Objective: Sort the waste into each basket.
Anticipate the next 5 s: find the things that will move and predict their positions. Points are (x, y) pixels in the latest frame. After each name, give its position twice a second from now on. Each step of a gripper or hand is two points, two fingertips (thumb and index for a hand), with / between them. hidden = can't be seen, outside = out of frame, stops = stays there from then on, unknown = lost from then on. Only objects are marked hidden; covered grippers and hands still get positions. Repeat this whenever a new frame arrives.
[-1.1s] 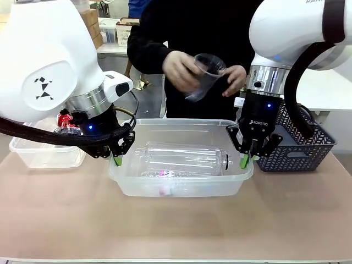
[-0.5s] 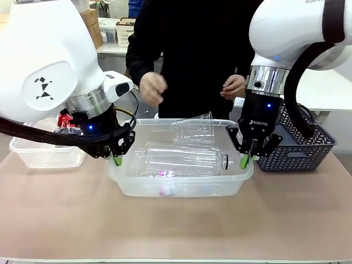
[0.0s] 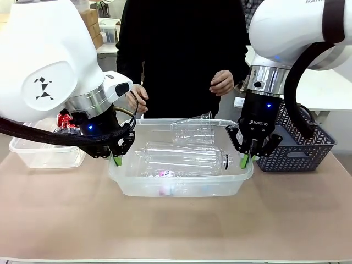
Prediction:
clear plastic bin: (181, 157) (179, 154) (174, 140) (171, 128) (171, 129) (172, 129) (174, 130) (176, 130) (177, 130) (176, 130) (171, 127)
clear plastic cup: (193, 131) (192, 128) (187, 117) (183, 107) (184, 108) (186, 110) (188, 111) (190, 111) (191, 111) (190, 112) (185, 110)
clear bottle with black ring: (185, 158) (183, 155) (177, 142) (173, 129) (173, 129) (175, 130) (176, 131) (178, 130) (179, 131) (179, 131) (174, 128)
clear bottle with pink label: (174, 179) (172, 176) (168, 160) (166, 146) (166, 147) (167, 148) (169, 148) (171, 148) (172, 148) (172, 148) (166, 144)
hand on the left: (147, 98)/(146, 104) (138, 92)/(149, 110) (138, 91)/(151, 113) (139, 95)/(148, 117) (139, 95)/(148, 118) (140, 96)/(148, 118) (142, 97)/(149, 119) (145, 98)/(150, 119) (146, 99)/(151, 119) (146, 100)/(152, 119) (139, 99)/(153, 116)
hand on the right: (211, 82)/(210, 89) (222, 84)/(213, 106) (220, 94)/(209, 114) (213, 96)/(201, 120) (213, 97)/(202, 120) (214, 98)/(203, 121) (215, 100)/(205, 121) (215, 102)/(207, 121) (215, 103)/(207, 121) (215, 103)/(207, 122) (208, 104)/(201, 122)
robot's left gripper: (120, 163)/(117, 163) (120, 163)/(117, 163) (117, 135)/(115, 135) (121, 132)/(119, 132) (121, 131)/(119, 131) (130, 128)/(108, 131) (135, 126)/(107, 129) (138, 105)/(111, 111) (136, 104)/(109, 111) (137, 104)/(110, 110) (125, 108)/(92, 113)
robot's right gripper: (246, 169)/(243, 168) (246, 169)/(243, 168) (224, 140)/(222, 140) (221, 135)/(220, 135) (221, 136)/(220, 136) (232, 137)/(211, 131) (234, 128)/(209, 119) (232, 115)/(209, 106) (231, 116)/(209, 106) (231, 116)/(208, 106) (272, 108)/(254, 85)

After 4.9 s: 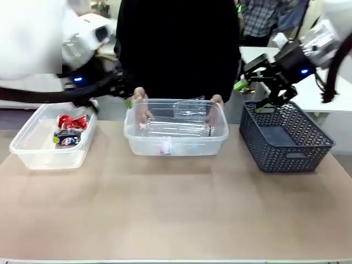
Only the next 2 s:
clear plastic bin: (176, 127) (150, 129) (123, 131) (120, 135) (120, 135)
clear plastic cup: (190, 109) (165, 115) (140, 120) (137, 127) (137, 127)
clear bottle with black ring: (179, 128) (154, 128) (129, 129) (125, 134) (125, 134)
clear bottle with pink label: (172, 145) (144, 138) (115, 131) (111, 134) (111, 134)
hand on the left: (140, 99)/(154, 117) (138, 97)/(148, 111) (135, 96)/(143, 104) (134, 100)/(133, 107) outside
hand on the right: (214, 101)/(206, 120) (182, 114)/(180, 132) (151, 126)/(154, 144) (194, 108)/(200, 111) (219, 122)/(222, 127)
robot's left gripper: (131, 105)/(100, 110) (116, 114)/(82, 119) (120, 111)/(87, 116) (83, 69)/(69, 97) (48, 63)/(48, 102)
robot's right gripper: (255, 108)/(236, 89) (308, 118)/(293, 90) (301, 116)/(285, 89) outside outside

